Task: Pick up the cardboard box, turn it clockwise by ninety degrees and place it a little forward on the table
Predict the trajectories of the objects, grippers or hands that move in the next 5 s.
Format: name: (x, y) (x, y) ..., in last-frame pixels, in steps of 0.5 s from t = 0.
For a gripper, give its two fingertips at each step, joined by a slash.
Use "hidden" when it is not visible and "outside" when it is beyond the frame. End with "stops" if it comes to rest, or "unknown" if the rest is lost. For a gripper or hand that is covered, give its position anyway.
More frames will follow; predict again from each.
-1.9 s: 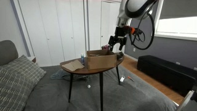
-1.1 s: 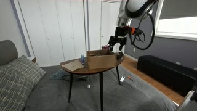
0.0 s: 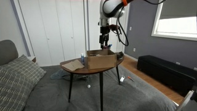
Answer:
gripper: (106, 46)/(102, 48) (105, 45)/(101, 48) (105, 45)/(102, 48) (101, 46)/(101, 49) (99, 48)/(100, 51) (98, 50)/(99, 53) (98, 52)/(99, 54) (97, 53)/(98, 54) (97, 54)/(98, 55) (98, 54)/(98, 54) (99, 53)/(99, 54)

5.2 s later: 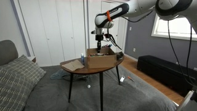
brown cardboard box: (101, 58) (104, 56) (99, 50) (94, 47) (93, 46) (93, 46) (95, 47) (95, 50) (96, 54) (96, 56) (97, 57)
gripper: (99, 53)/(99, 53) (101, 52)/(101, 52) (100, 48)/(100, 48) (99, 45)/(98, 45) (100, 45)/(99, 45) (100, 44)/(100, 44) (102, 44)/(102, 44) (103, 47)/(102, 47) (104, 49)/(103, 50) (104, 52)/(104, 52) (105, 54)/(104, 54)

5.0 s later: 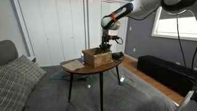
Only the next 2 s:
gripper: (105, 54)/(104, 54) (105, 54)/(104, 54) (106, 51)/(103, 51) (107, 44)/(102, 45) (107, 36)/(101, 37)

